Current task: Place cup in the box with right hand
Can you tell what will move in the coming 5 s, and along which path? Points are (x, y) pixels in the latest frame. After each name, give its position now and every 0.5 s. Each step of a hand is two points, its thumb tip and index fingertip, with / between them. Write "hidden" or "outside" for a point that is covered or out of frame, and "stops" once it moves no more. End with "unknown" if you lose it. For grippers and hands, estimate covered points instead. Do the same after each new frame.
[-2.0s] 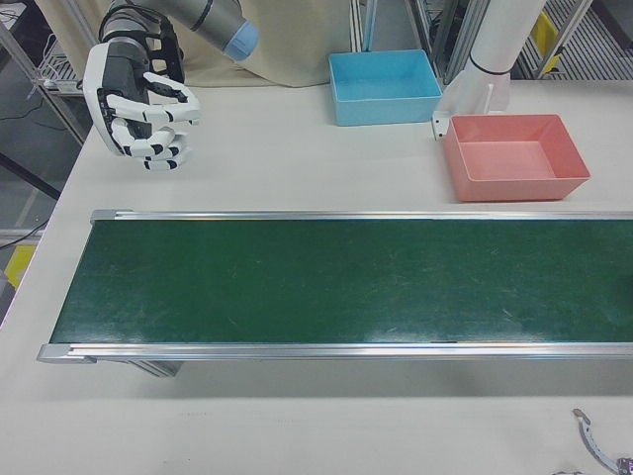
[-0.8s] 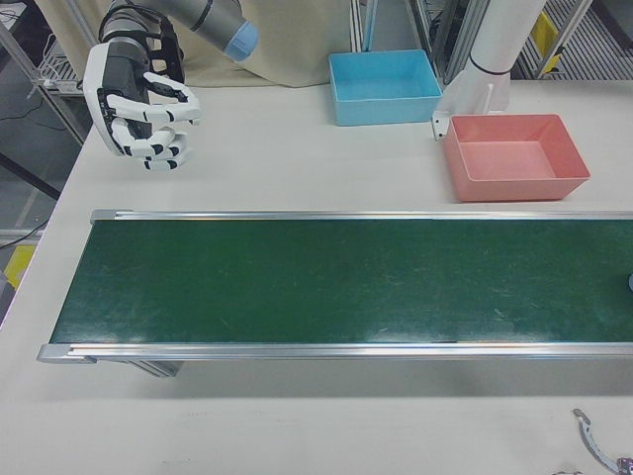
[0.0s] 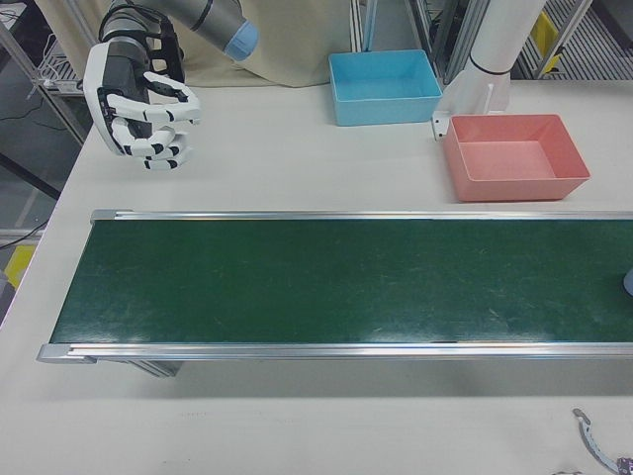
blue plastic cup: (631, 281) (630, 281) (629, 280) (628, 279) (627, 278) (626, 277) (625, 275) (624, 274) (624, 274) stops

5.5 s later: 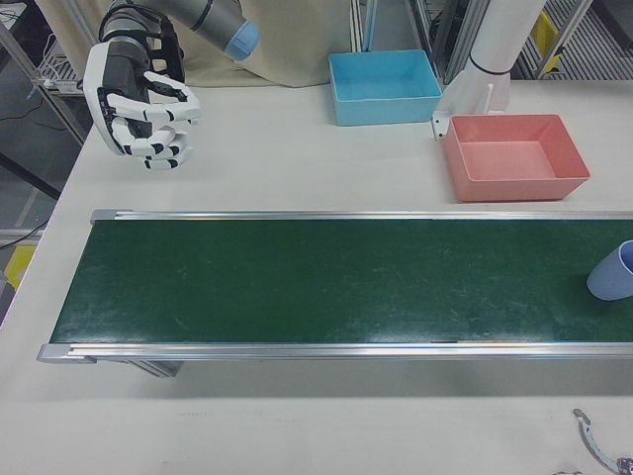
blue plastic cup: (618, 271) (616, 271) (615, 270) (613, 270) (610, 269) (608, 269) (605, 269) (602, 269) (599, 269) (596, 269) (593, 269)
white robot hand: (196, 106)/(195, 123) (198, 86)/(204, 101) (201, 66)/(213, 80) (208, 54)/(226, 67) (235, 79)/(259, 94) (288, 117)/(316, 130) (365, 164)/(394, 174) (441, 212)/(471, 218) (458, 222)/(482, 236) (472, 230)/(489, 253) (474, 234)/(483, 262)

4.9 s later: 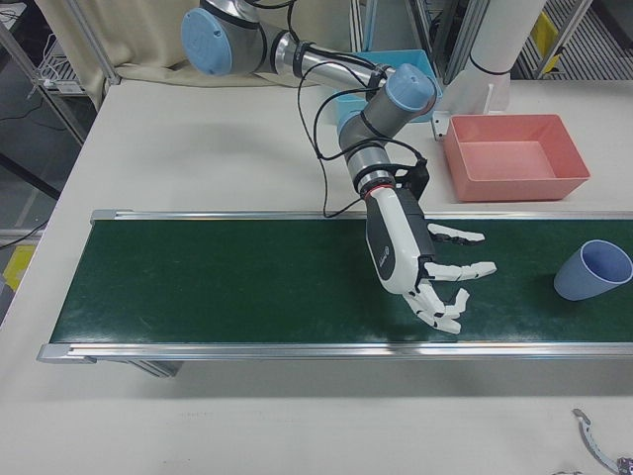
blue plastic cup: (593, 269) (590, 269) (587, 269) (583, 269) (580, 269) (577, 269) (573, 269) (570, 269) (567, 269) (562, 269) (559, 269)
white robot hand: (484, 237)/(496, 267) (414, 214)/(412, 234) (398, 218)/(395, 237) (433, 245)/(439, 271) (486, 269)/(500, 309) (501, 242)/(513, 308) (514, 224)/(525, 304) (523, 221)/(539, 297) (531, 219)/(552, 290) (529, 225)/(548, 287) (527, 225)/(544, 288)

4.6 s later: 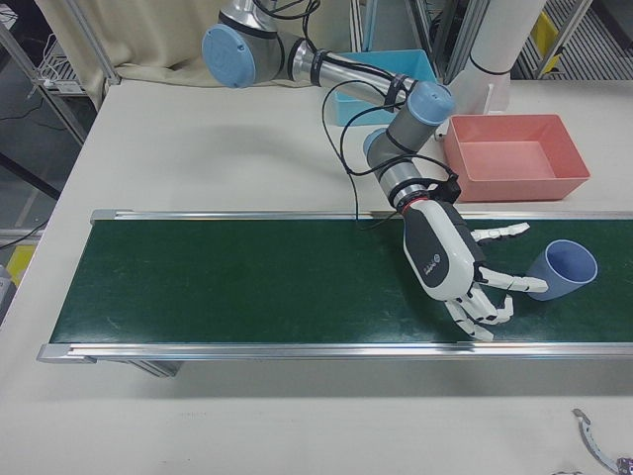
blue plastic cup: (562, 269) (559, 269) (555, 269) (552, 269) (549, 269) (545, 269) (542, 269) (539, 269) (535, 269) (531, 269) (528, 269)
white robot hand: (528, 226)/(547, 287) (526, 225)/(543, 289) (524, 224)/(539, 290) (522, 223)/(535, 292) (519, 225)/(536, 295) (516, 228)/(536, 297) (512, 231)/(531, 298) (508, 233)/(526, 298) (503, 222)/(520, 299) (501, 218)/(514, 297) (500, 225)/(509, 292)

